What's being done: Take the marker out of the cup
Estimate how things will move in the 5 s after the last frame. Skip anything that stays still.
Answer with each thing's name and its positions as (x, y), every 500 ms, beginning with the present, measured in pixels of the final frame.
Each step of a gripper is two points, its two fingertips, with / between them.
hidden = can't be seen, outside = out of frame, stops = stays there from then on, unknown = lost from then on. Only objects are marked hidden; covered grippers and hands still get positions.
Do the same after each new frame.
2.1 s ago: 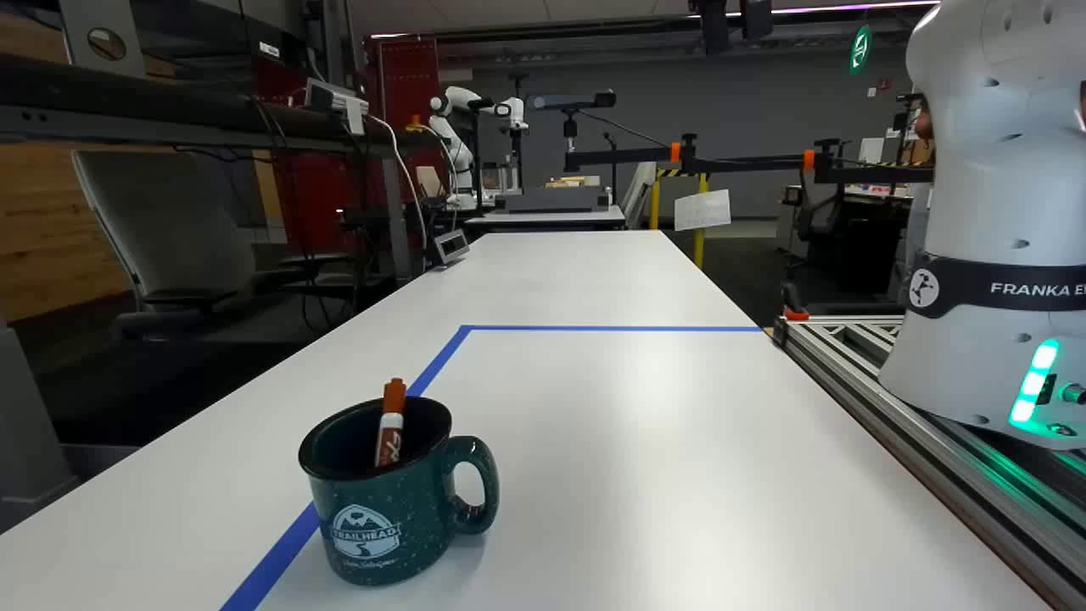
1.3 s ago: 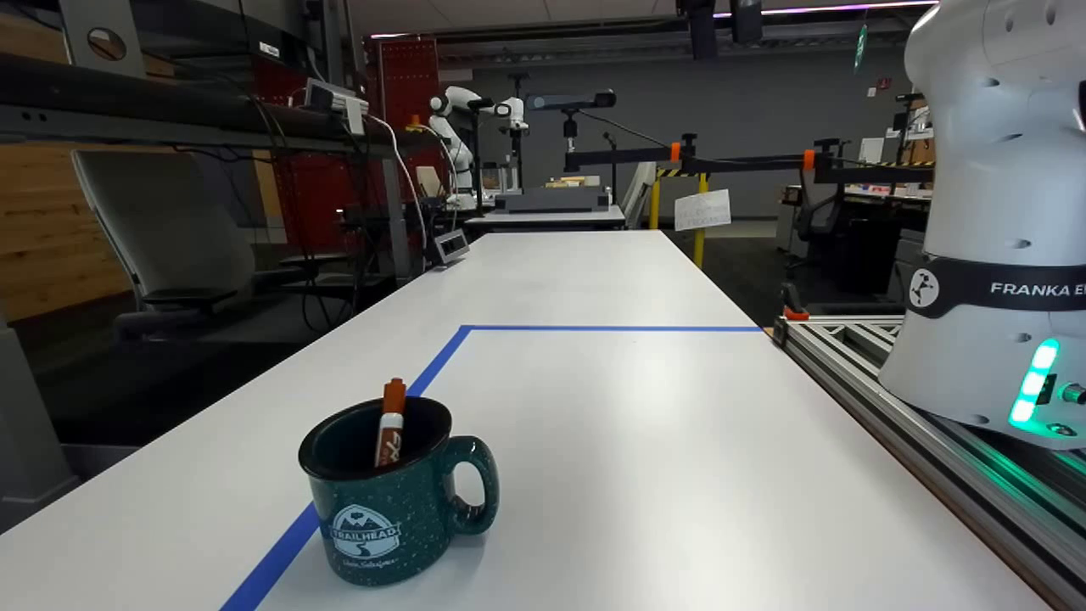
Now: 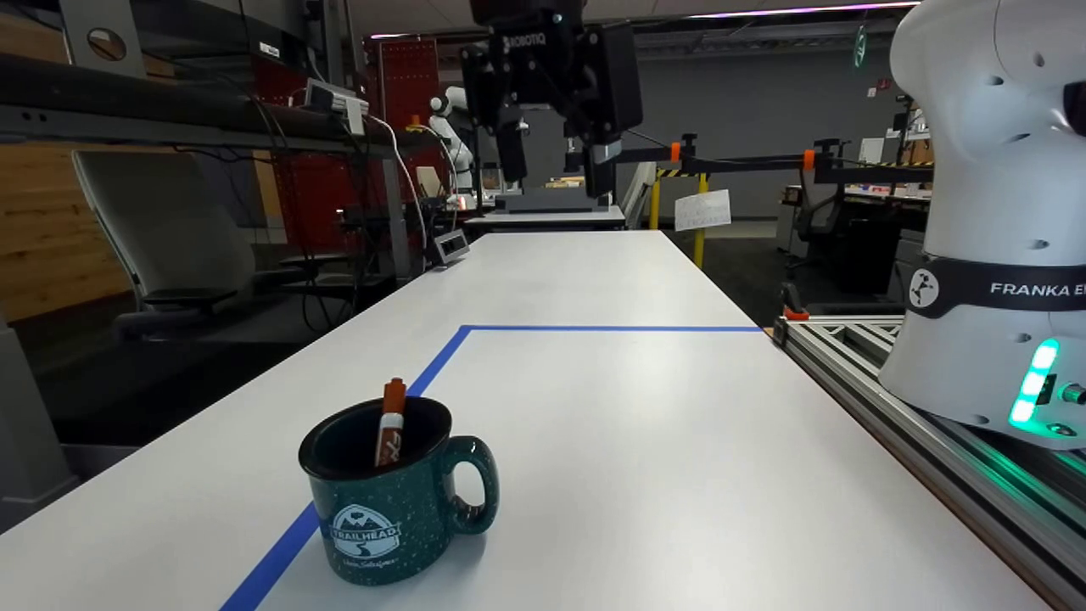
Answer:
gripper: (519, 179)/(596, 193) (449, 199)/(535, 220) (429, 195)/(514, 219) (395, 218)/(487, 249) (382, 261)/(483, 289) (347, 278)/(453, 306) (332, 316)/(441, 341) (334, 357)/(413, 375) (334, 377)/(397, 391) (347, 396)/(395, 406) (356, 407)/(401, 416)

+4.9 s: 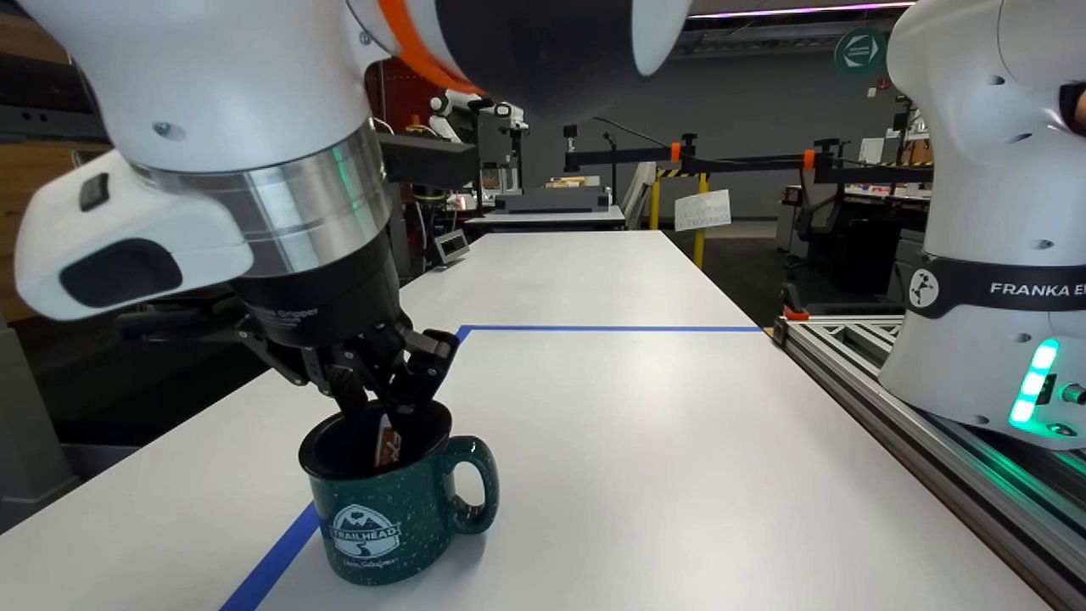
brown Expo marker: (385, 457) (384, 458) (382, 460) (369, 445) (349, 377) (352, 308) (408, 322) (446, 365) (463, 404) (473, 413) (473, 418)
gripper: (355, 406)/(397, 414) (368, 416)/(407, 423) (380, 421)/(401, 426) (369, 404)/(391, 409) (354, 329)/(376, 335) (369, 257)/(385, 265) (426, 291)/(437, 300) (462, 342)/(469, 352) (482, 384)/(489, 394) (490, 393)/(497, 403) (479, 376)/(508, 408)

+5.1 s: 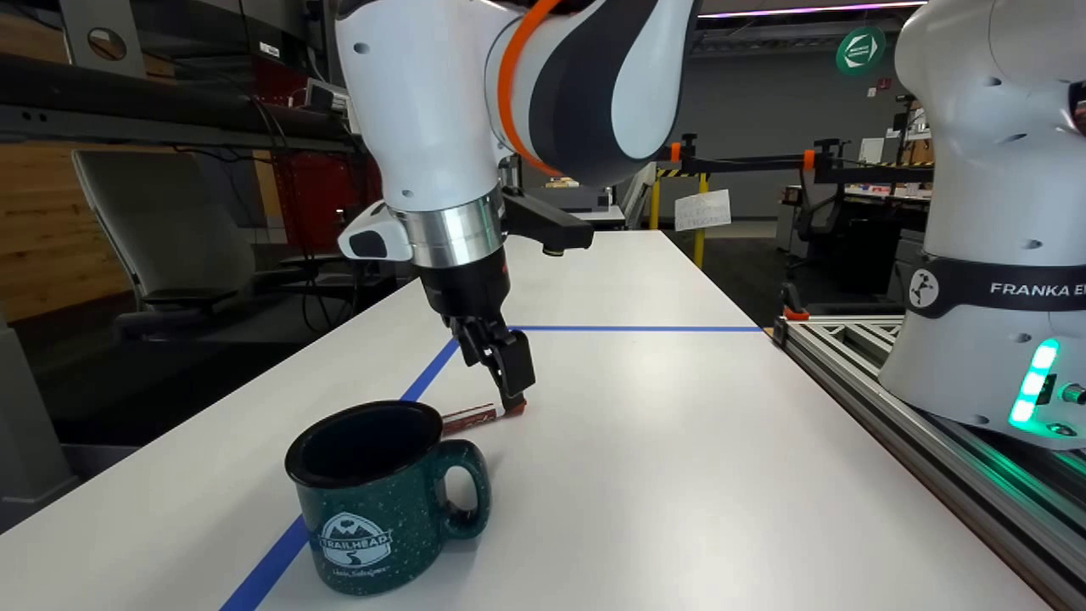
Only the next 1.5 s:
brown Expo marker: (472, 419) (467, 410) (460, 400) (455, 394)
gripper: (474, 363)/(510, 402) (470, 312)/(509, 354) (451, 292)/(460, 334) (450, 296)/(457, 340)

